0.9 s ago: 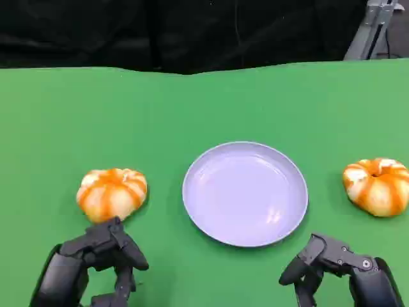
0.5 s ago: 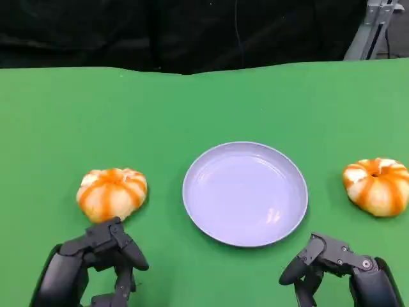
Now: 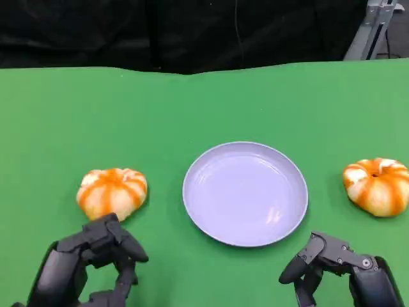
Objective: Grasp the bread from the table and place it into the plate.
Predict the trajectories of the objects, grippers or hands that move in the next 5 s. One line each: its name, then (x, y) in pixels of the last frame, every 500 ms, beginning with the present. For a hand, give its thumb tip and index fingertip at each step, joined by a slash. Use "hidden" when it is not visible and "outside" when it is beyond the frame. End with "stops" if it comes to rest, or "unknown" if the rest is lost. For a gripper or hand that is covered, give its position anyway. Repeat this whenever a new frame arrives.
orange-striped bread roll: (112, 195) (112, 195) (112, 195) (112, 195) (112, 195) (112, 195) (119, 187) (131, 173) (159, 162) (211, 166) (227, 184)
left robot hand: (124, 257)/(146, 260) (133, 254)/(132, 179) (124, 239)/(129, 164) (119, 231)/(130, 160) (119, 225)/(132, 171) (117, 219)/(131, 177) (127, 205)/(138, 173) (144, 187)/(150, 162) (172, 178)/(181, 152) (220, 183)/(232, 156) (224, 192)/(249, 148)
right robot hand: (316, 270)/(281, 280) (316, 269)/(281, 279) (315, 268)/(280, 279) (316, 268)/(281, 279) (315, 269)/(280, 280) (314, 270)/(278, 282) (313, 269)/(277, 281) (313, 269)/(276, 280) (312, 268)/(276, 280) (308, 273)/(272, 285) (308, 273)/(272, 285)

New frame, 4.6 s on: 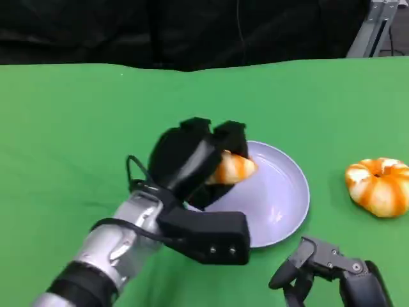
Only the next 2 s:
orange-striped bread roll: (222, 168) (228, 188) (234, 208) stops
left robot hand: (230, 185)/(243, 158) (223, 194)/(251, 146) (216, 203)/(259, 134) (184, 213)/(211, 171) (165, 219)/(182, 193)

